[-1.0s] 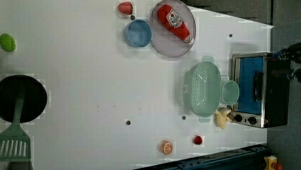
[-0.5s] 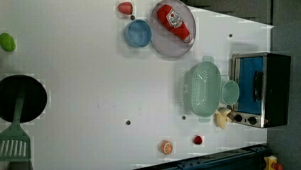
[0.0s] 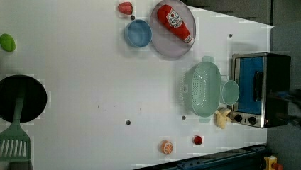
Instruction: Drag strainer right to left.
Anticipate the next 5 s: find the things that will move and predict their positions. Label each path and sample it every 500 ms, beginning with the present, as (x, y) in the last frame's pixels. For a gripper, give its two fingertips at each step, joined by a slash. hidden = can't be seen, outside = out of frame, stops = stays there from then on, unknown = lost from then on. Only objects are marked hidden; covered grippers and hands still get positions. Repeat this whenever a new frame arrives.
green oval strainer: (203, 89) (203, 89) (203, 89) (203, 89) (203, 89) (197, 88) (184, 93) (169, 96) (159, 97) (146, 94) (131, 94)
black robot gripper: (269, 95)/(276, 116) (217, 92)/(224, 111) (206, 81)/(208, 101) (193, 81)/(193, 100) (193, 82)/(192, 101) (186, 80)/(187, 100) (173, 84)/(174, 105) (155, 88)/(157, 110) (145, 86)/(146, 108) (129, 82)/(130, 106) (111, 82)/(113, 106)

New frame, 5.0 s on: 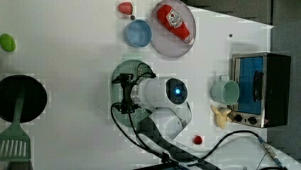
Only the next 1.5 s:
green oval strainer: (132, 93) (124, 95) (121, 98) (121, 98)
black robot gripper: (112, 82)/(114, 106) (105, 85)/(107, 110) (111, 96)/(114, 122) (182, 90)/(193, 119)

